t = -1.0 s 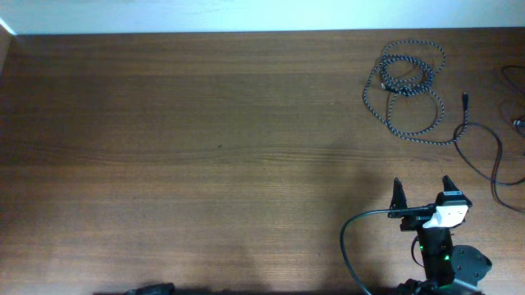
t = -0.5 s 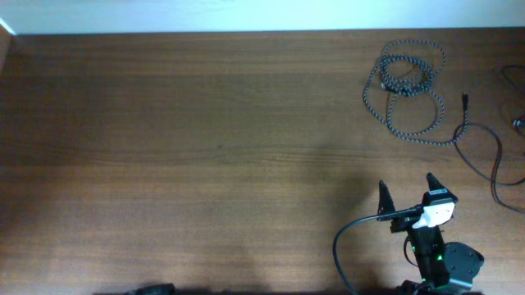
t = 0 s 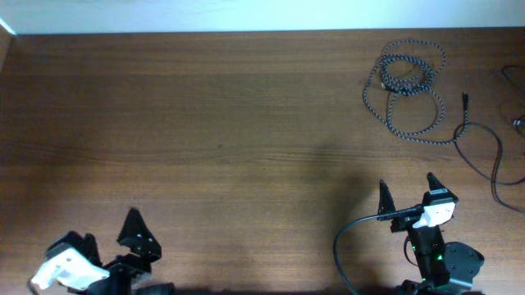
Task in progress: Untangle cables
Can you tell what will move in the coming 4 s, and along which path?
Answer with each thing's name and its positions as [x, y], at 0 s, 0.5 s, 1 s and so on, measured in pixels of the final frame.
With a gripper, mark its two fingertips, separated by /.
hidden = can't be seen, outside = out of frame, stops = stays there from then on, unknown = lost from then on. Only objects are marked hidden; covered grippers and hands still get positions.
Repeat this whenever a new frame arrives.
robot's left gripper: [91, 235]/[134, 210] [130, 197]/[167, 182] [140, 188]/[181, 182] [140, 180]/[185, 179] stops
robot's right gripper: [383, 181]/[427, 174] [383, 181]/[427, 174] [383, 181]/[427, 174] [383, 181]/[427, 174] [383, 181]/[427, 174] [374, 184]/[418, 172] [365, 187]/[408, 171] [365, 187]/[408, 171] unknown

